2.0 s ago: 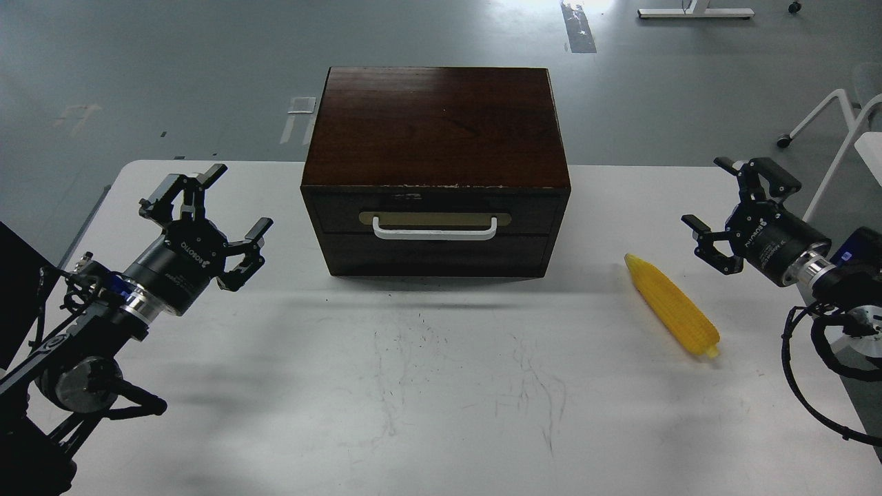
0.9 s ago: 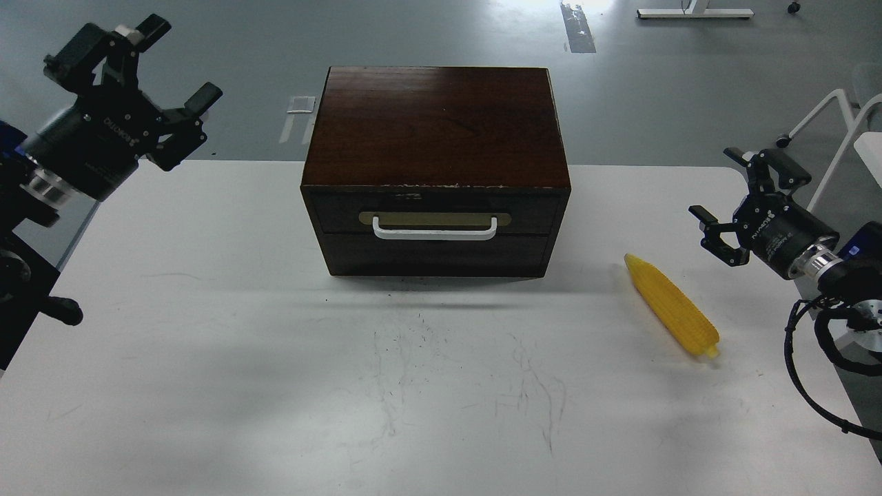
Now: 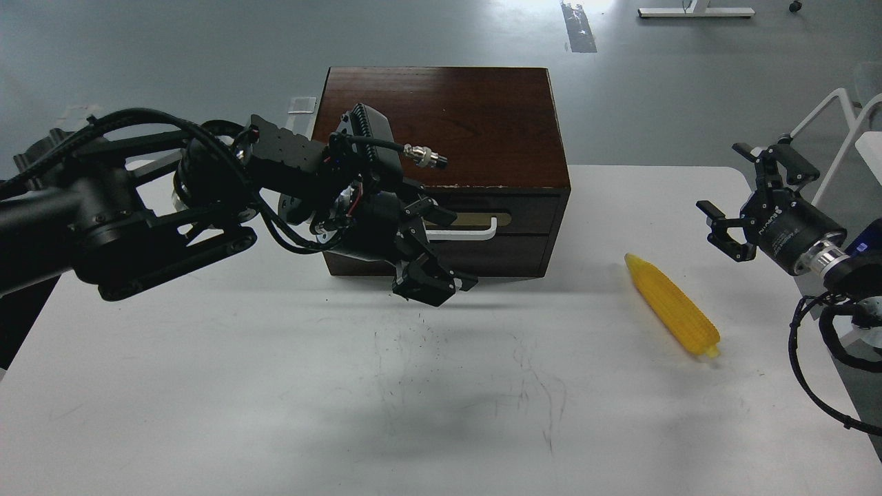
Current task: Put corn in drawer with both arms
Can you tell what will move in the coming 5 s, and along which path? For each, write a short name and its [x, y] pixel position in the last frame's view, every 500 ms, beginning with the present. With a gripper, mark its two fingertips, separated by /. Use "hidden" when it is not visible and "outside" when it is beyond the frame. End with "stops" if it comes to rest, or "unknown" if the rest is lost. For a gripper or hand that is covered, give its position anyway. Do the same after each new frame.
dark wooden drawer with white handle: [434, 216] [434, 216] [434, 216] [434, 216] [434, 216] [434, 220] [436, 232] [436, 248] stops
robot's left gripper: [473, 279]/[455, 220] [453, 287]/[440, 227] [452, 284]/[438, 225] [449, 278]/[434, 220] [448, 277]/[433, 219] [450, 288]/[437, 231] [460, 325]/[453, 263] [457, 353]/[455, 287] [447, 343]/[444, 278] [448, 318]/[444, 251] [474, 230]/[448, 175]

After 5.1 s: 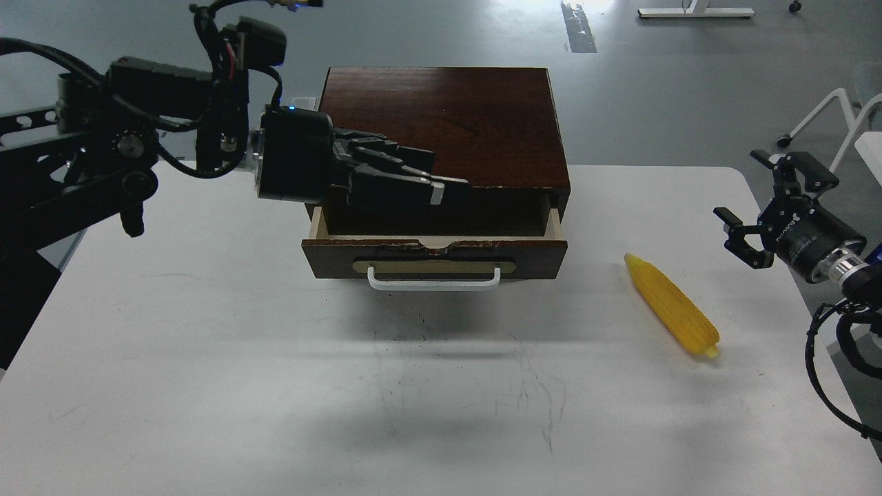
yellow corn cob: [673, 306] [673, 306] [673, 306] [673, 306] [673, 306] [672, 302] [662, 253] [617, 95] [476, 123] [407, 180] [418, 194]
robot's left gripper: [474, 207]/[444, 164] [287, 26]/[305, 90] [180, 47]/[227, 109] [193, 50]/[238, 112] [205, 54]/[249, 115] [210, 54]/[254, 115] [209, 51]/[252, 113] stops
robot's right gripper: [763, 145]/[725, 198] [771, 143]/[733, 197] [788, 125]/[773, 180] [679, 240]/[715, 251] [655, 284]/[694, 279] [663, 303]/[682, 298] [669, 268]/[674, 266] [627, 96]/[633, 92] [470, 129]/[474, 121] [427, 191]/[428, 181] [452, 220]/[453, 187]

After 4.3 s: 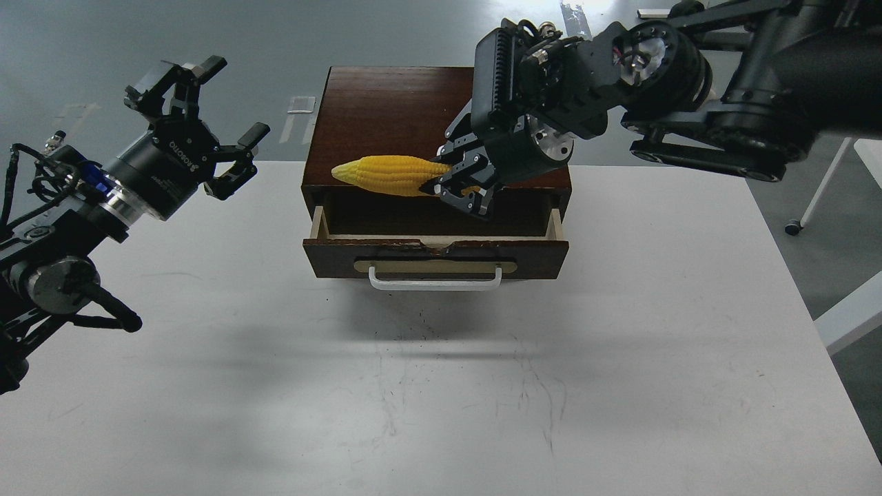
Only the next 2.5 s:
yellow corn cob: [404, 175] [415, 190] [426, 204] [439, 226] stops
robot's right gripper: [426, 179]/[427, 169] [448, 213]/[449, 192] [451, 226]/[452, 184] [457, 223]/[460, 161] [506, 53]/[550, 16] [658, 35]/[659, 82]

